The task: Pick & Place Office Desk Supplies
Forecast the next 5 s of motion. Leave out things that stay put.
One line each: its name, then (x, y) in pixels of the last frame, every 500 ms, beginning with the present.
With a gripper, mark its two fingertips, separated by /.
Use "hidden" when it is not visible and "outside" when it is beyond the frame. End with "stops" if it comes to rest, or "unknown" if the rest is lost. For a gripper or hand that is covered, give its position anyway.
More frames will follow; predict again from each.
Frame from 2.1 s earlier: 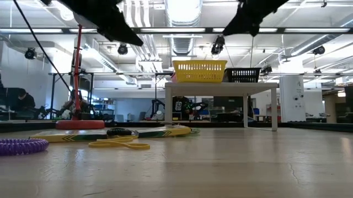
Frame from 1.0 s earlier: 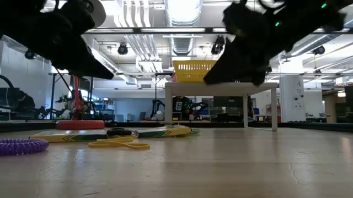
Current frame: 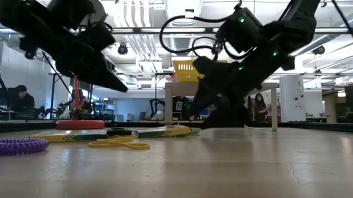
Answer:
yellow Crayola crayon box: (161, 131) (161, 131) (171, 124) (178, 97) (179, 92) (176, 90) (179, 83) (190, 47) (195, 25) (194, 27) (196, 37)
robot's left gripper: (127, 91)/(127, 91) (129, 122)/(129, 122) (145, 137)/(145, 137) (146, 85)/(145, 85) (182, 67)/(177, 56) (186, 86)/(183, 80) (183, 75)/(183, 74) (196, 28)/(196, 26) (193, 14)/(193, 11) (190, 18)/(190, 15) (166, 27)/(165, 20)
robot's right gripper: (187, 117)/(200, 128) (178, 124)/(189, 136) (176, 115)/(182, 124) (193, 89)/(193, 90) (194, 84)/(193, 86) (192, 82)/(191, 84) (212, 103)/(210, 110) (203, 77)/(204, 86) (193, 34)/(195, 44) (195, 33)/(196, 35) (215, 31)/(216, 32)

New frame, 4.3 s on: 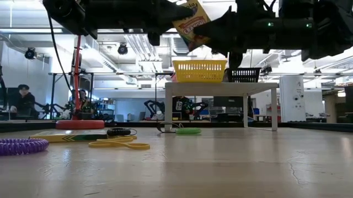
yellow Crayola crayon box: (192, 24) (195, 33) (198, 43) (199, 58) (200, 69) (200, 73) stops
robot's left gripper: (191, 15)/(192, 13) (174, 29)/(174, 22) (163, 32)/(163, 25) (163, 32)/(162, 26) (163, 32)/(163, 26) (163, 32)/(163, 26) (160, 41)/(161, 36) (157, 75)/(161, 73) (160, 71)/(163, 69) (156, 80)/(158, 79) (172, 85)/(172, 85)
robot's right gripper: (194, 31)/(195, 38) (203, 37)/(204, 38) (212, 29)/(212, 31) (210, 61)/(210, 62) (208, 62)/(208, 64) (203, 58)/(203, 64) (202, 29)/(202, 30) (214, 64)/(214, 64) (221, 53)/(221, 53) (250, 65)/(251, 65) (245, 76)/(247, 77)

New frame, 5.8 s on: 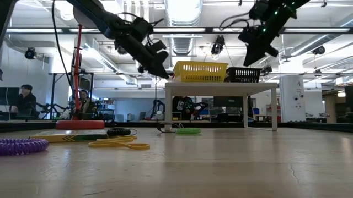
robot's left gripper: (168, 78)/(168, 78) (158, 60)/(158, 60) (147, 67)/(147, 67) (150, 65)/(150, 65) (150, 65)/(150, 65) (153, 63)/(153, 63) (149, 72)/(149, 72) (146, 78)/(146, 78) (144, 83)/(144, 83) stops
robot's right gripper: (243, 66)/(244, 67) (234, 47)/(234, 47) (245, 68)/(245, 69) outside outside outside (268, 64)/(268, 64) (204, 36)/(204, 36) (199, 68)/(199, 68) (199, 75)/(200, 75) (203, 53)/(204, 53)

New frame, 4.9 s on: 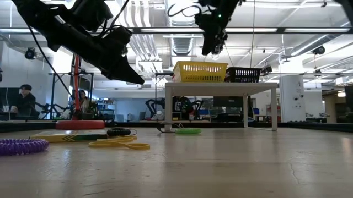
thin black elastic band: (168, 128) (168, 128) (168, 128) (167, 127) (164, 126) (169, 106) (176, 93) (178, 91) (183, 104) (205, 64) (225, 53)
robot's left gripper: (144, 83)/(144, 83) (144, 82)/(144, 82) (143, 85)/(143, 85) (155, 111)/(156, 112) (166, 123)/(168, 125) (168, 111)/(168, 111) (180, 93)/(180, 93) (179, 94)/(179, 94) (177, 100)/(176, 97) (182, 94)/(180, 87) (181, 94)/(179, 88)
robot's right gripper: (202, 55)/(204, 56) (215, 51)/(215, 52) (239, 97)/(238, 101) (228, 94)/(230, 98) (225, 95)/(226, 98) (220, 90)/(221, 93) (188, 80)/(187, 74) (182, 97)/(179, 87) (186, 102)/(186, 101) (223, 60)/(223, 60) (237, 52)/(237, 52)

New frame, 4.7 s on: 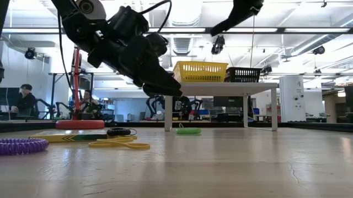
yellow Crayola crayon box: (70, 136) (70, 136) (70, 136) (70, 136) (70, 136) (70, 136) (82, 137) (97, 139) (113, 140) (138, 140) (164, 139)
thin black elastic band: (216, 31) (231, 68) hidden hidden hidden hidden hidden hidden hidden hidden hidden
yellow rubber band: (120, 145) (120, 145) (120, 145) (120, 145) (120, 145) (120, 145) (128, 145) (138, 145) (148, 145) (177, 143) (205, 141)
robot's left gripper: (181, 94)/(180, 88) (181, 94)/(179, 89) (181, 94)/(179, 88) (179, 95)/(177, 89) (142, 93)/(139, 88) (47, 124)/(44, 122) (103, 111)/(103, 111) (65, 123)/(65, 123) (80, 139)/(80, 139) (175, 117)/(175, 117) (161, 122)/(161, 122)
robot's right gripper: (224, 31)/(224, 31) (238, 61)/(238, 61) (236, 77)/(236, 77) (234, 61)/(236, 62) (223, 43)/(224, 46) (206, 43)/(206, 46) (214, 31)/(212, 34) (220, 34)/(219, 37) (222, 36)/(221, 38) (232, 45)/(231, 48) (249, 98)/(242, 110)

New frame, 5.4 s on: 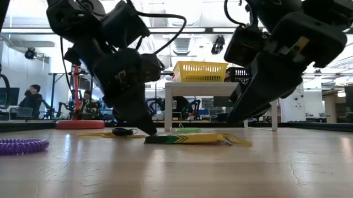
yellow Crayola crayon box: (185, 139) (185, 139) (186, 137) (186, 133) (187, 129) (186, 123) (182, 98) (187, 28) (199, 32) (201, 43) (201, 54)
yellow rubber band: (228, 139) (229, 139) (229, 138) (225, 137) (216, 138) (208, 139) stops
robot's left gripper: (153, 136)/(153, 136) (153, 131)/(153, 131) (159, 137)/(159, 137) (156, 139)/(156, 139) (155, 140)/(155, 140) (156, 139)/(156, 139) (158, 111)/(158, 111) (151, 90)/(151, 90) (152, 90)/(152, 90) (150, 86)/(150, 86) (149, 83)/(150, 83)
robot's right gripper: (237, 114)/(231, 122) (252, 135)/(245, 139) (250, 135)/(244, 138) (246, 124)/(237, 129) (246, 131)/(219, 119) (210, 132)/(195, 115) (204, 107)/(200, 102) (205, 20)/(204, 19) (205, 23)/(205, 23) (209, 39)/(210, 39) (202, 46)/(203, 47)

